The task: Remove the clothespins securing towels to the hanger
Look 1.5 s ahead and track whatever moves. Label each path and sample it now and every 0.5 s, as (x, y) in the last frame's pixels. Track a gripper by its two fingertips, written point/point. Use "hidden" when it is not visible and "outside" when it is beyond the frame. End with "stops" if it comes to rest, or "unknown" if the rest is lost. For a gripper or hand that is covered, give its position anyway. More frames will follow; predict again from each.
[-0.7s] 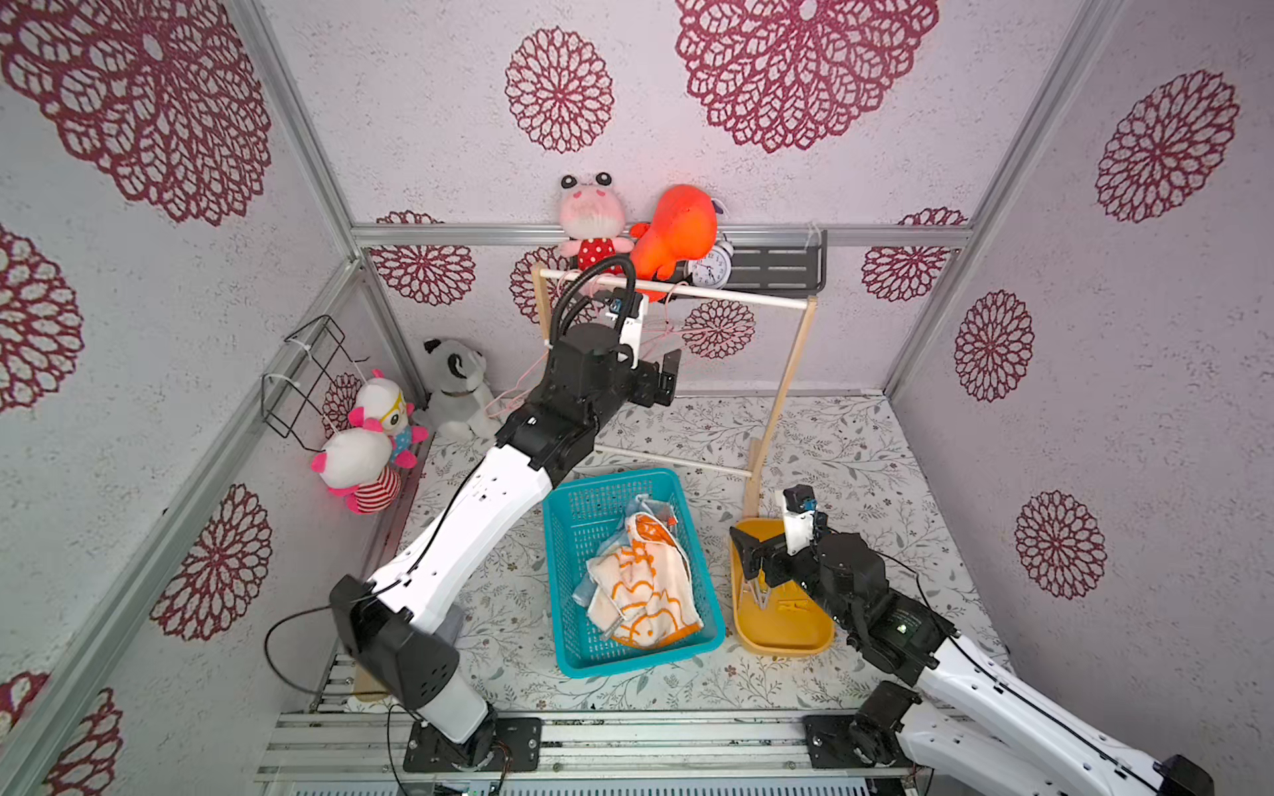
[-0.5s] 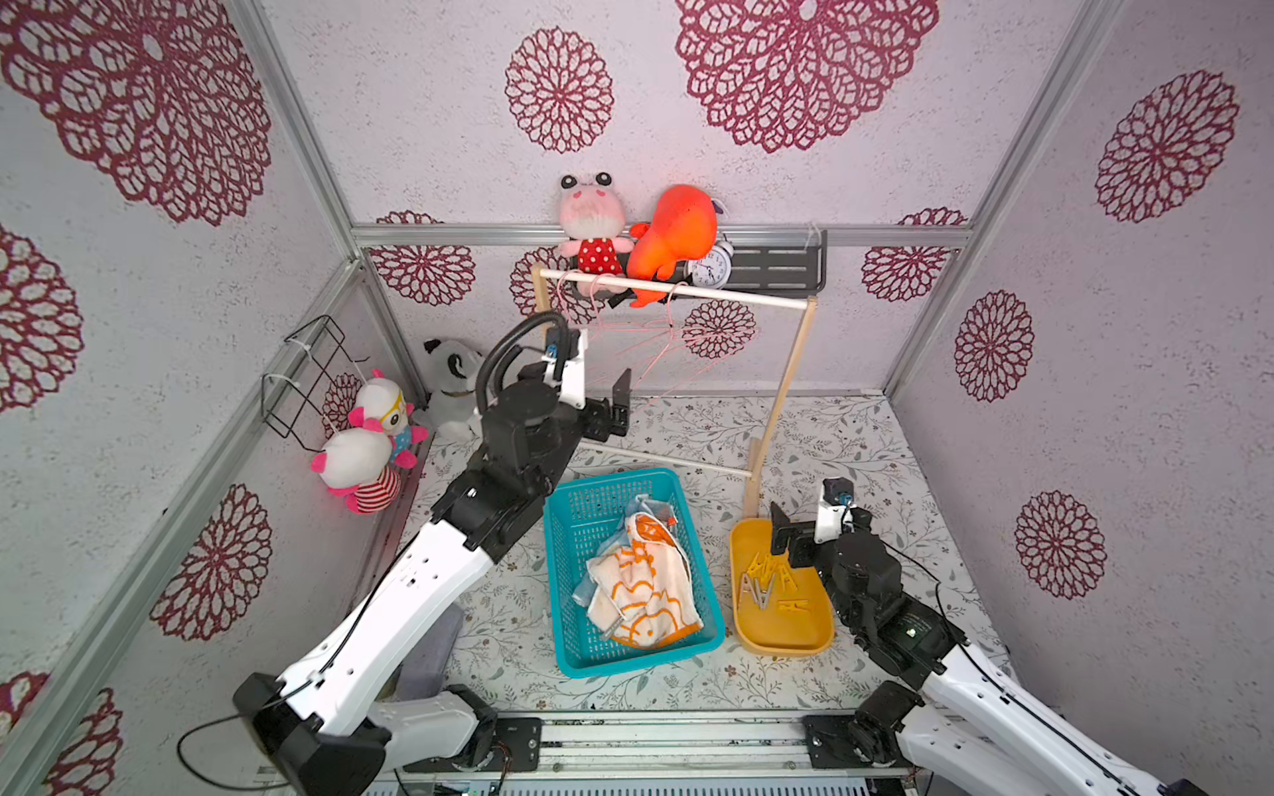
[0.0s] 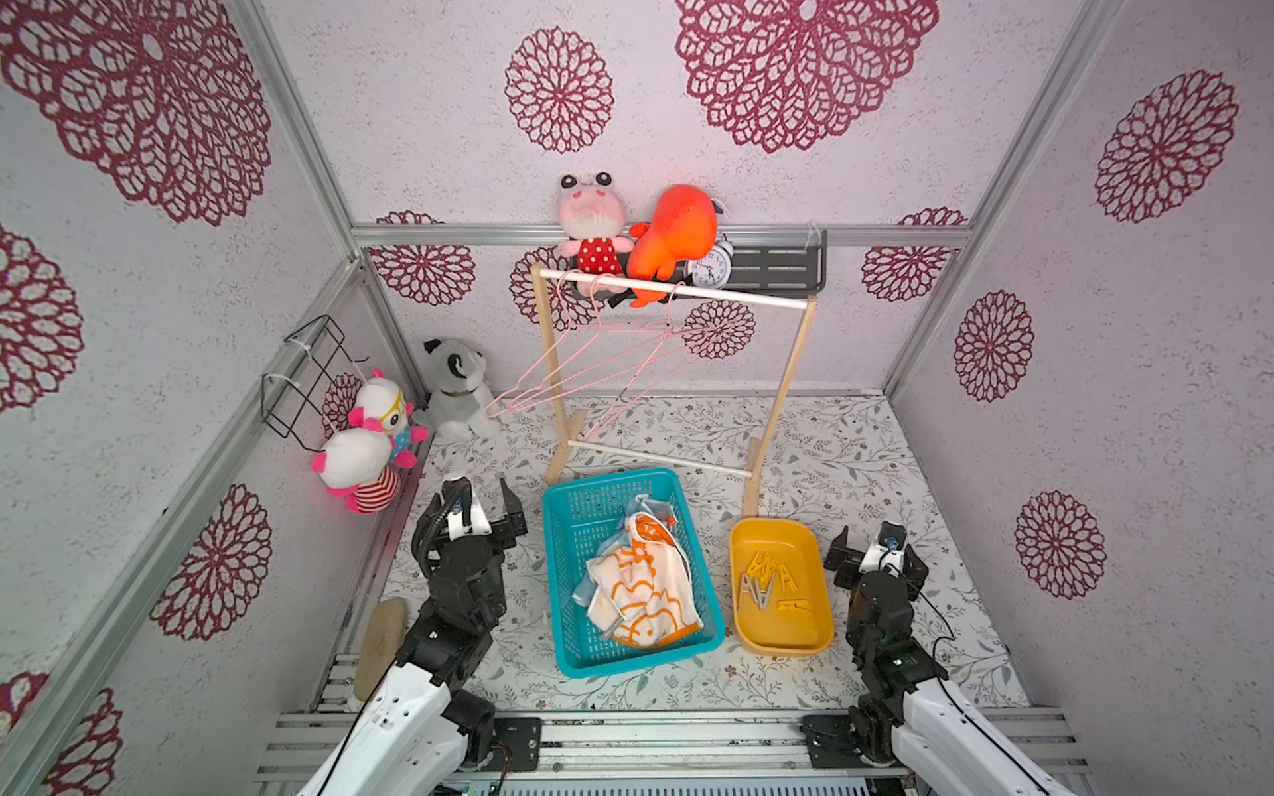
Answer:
robot's left gripper: (442, 496)/(503, 482) (417, 534)/(470, 512) (434, 510)/(483, 495) (430, 497)/(479, 481)
robot's right gripper: (846, 529)/(904, 546) (848, 530)/(904, 547) (836, 518)/(890, 529) (826, 505)/(877, 513)

